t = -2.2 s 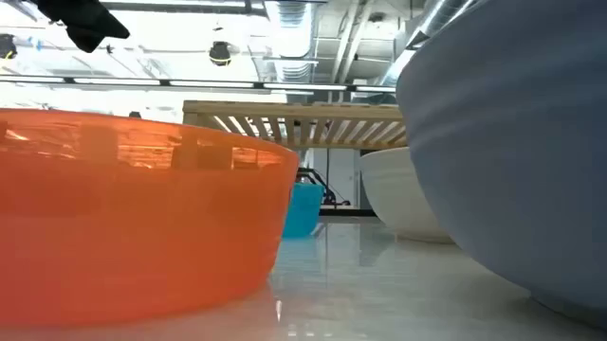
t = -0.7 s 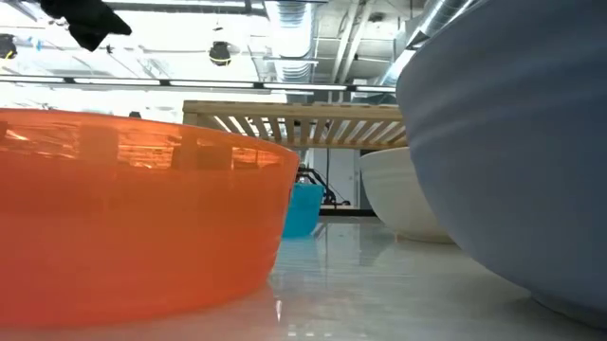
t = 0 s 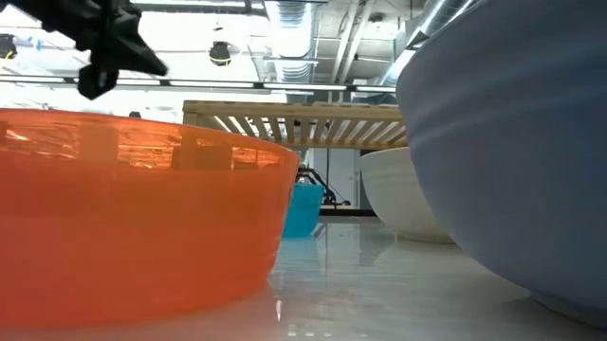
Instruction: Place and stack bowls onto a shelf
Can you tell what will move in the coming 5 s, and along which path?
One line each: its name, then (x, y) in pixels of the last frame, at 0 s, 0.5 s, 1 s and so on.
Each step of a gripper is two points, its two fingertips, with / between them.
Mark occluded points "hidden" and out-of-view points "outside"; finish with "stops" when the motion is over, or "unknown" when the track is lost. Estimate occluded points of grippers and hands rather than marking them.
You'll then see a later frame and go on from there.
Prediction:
robot's left gripper: (170, 74)/(170, 74) (188, 84)/(188, 84) (190, 71)/(190, 71) (171, 43)/(171, 43) (163, 79)/(163, 79) (165, 97)/(165, 97) (166, 100)/(166, 100) (160, 24)/outside outside outside outside
robot's right gripper: outside outside outside (518, 33)/(515, 42) (493, 65)/(493, 74) (466, 99)/(467, 106) (460, 110)/(461, 116) (472, 36)/(473, 63) (464, 6)/(468, 32) (525, 49)/(517, 73) (568, 58)/(560, 87)

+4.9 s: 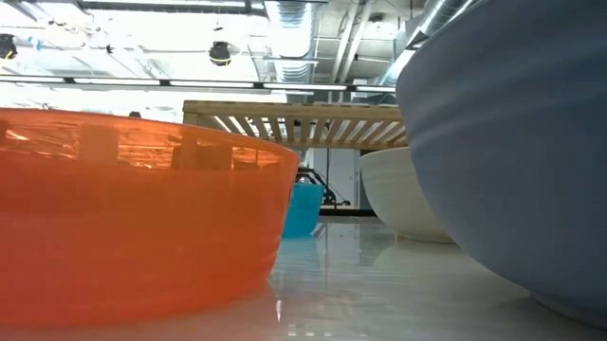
green bowl: hidden hidden hidden hidden hidden hidden hidden (399, 24) (370, 78) (360, 92) (368, 98)
robot's right gripper: (545, 68)/(544, 92) outside outside outside outside outside (488, 18)/(489, 19) (412, 52)/(413, 52) (387, 98)/(388, 98) (383, 111)/(383, 111) (389, 109)/(390, 109)

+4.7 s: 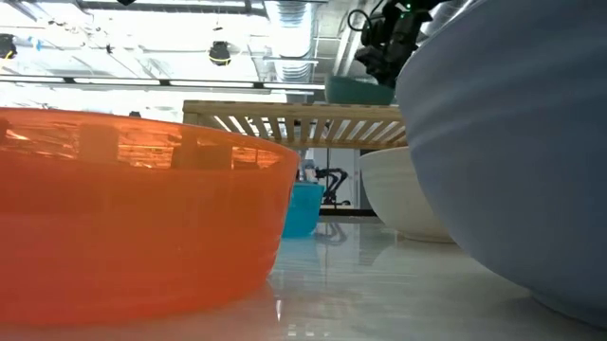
green bowl: (361, 95) (372, 100) stops
robot's right gripper: (383, 111)/(383, 111) (399, 116)/(399, 116) (400, 122)/(404, 123) (390, 111)/(404, 117) (405, 49)/(419, 58) outside (579, 60)/outside outside outside outside outside

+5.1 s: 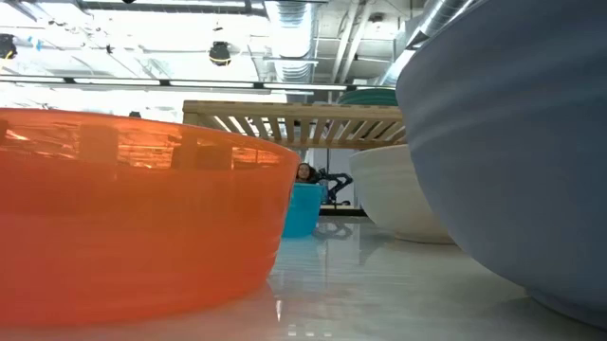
pink bowl: hidden (487, 19) (459, 8) (403, 17) (377, 47) (375, 72) (374, 76) (373, 77) (373, 78) (371, 80) (369, 85)
robot's right gripper: outside (594, 65)/(596, 65) (488, 16)/(489, 17) (414, 43)/(414, 43) (395, 75)/(396, 75) (395, 94)/(395, 94) (396, 96)/(396, 97) (396, 97)/(396, 98) (394, 97)/(395, 98) (394, 98)/(395, 98) (392, 102)/(393, 102)

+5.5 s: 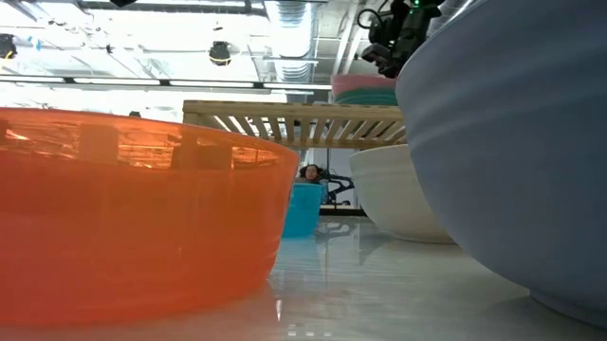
robot's left gripper: outside outside outside outside (184, 1)/outside stops
robot's right gripper: (389, 107)/(392, 108) (390, 103)/(397, 106) (382, 92)/(400, 100) (382, 77)/(389, 82) (372, 92)/(372, 92) (375, 94)/(375, 94) (372, 97)/(372, 97) (373, 100)/(374, 100) (371, 105)/(371, 105) (381, 47)/(384, 51) (399, 8)/(413, 27)

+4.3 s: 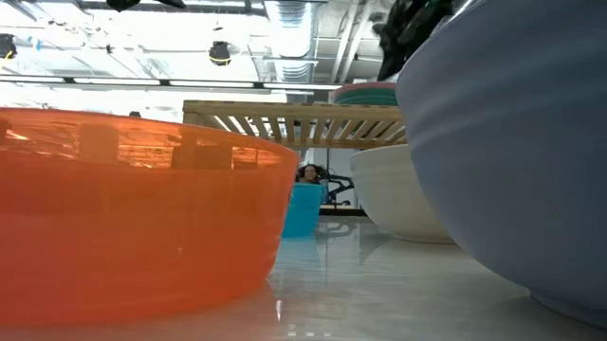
white bowl: (424, 192) (424, 192) (424, 192) (424, 192) (428, 192) (433, 192) hidden hidden hidden hidden (400, 61)
robot's right gripper: (374, 82)/(374, 83) outside/(392, 15) (459, 42)/(481, 56) (461, 137)/(490, 149) (457, 170)/(489, 184) (494, 197)/(514, 204) (503, 199)/(506, 200) (478, 151)/(479, 152) outside (450, 18)/(451, 19) (420, 73)/(421, 73)

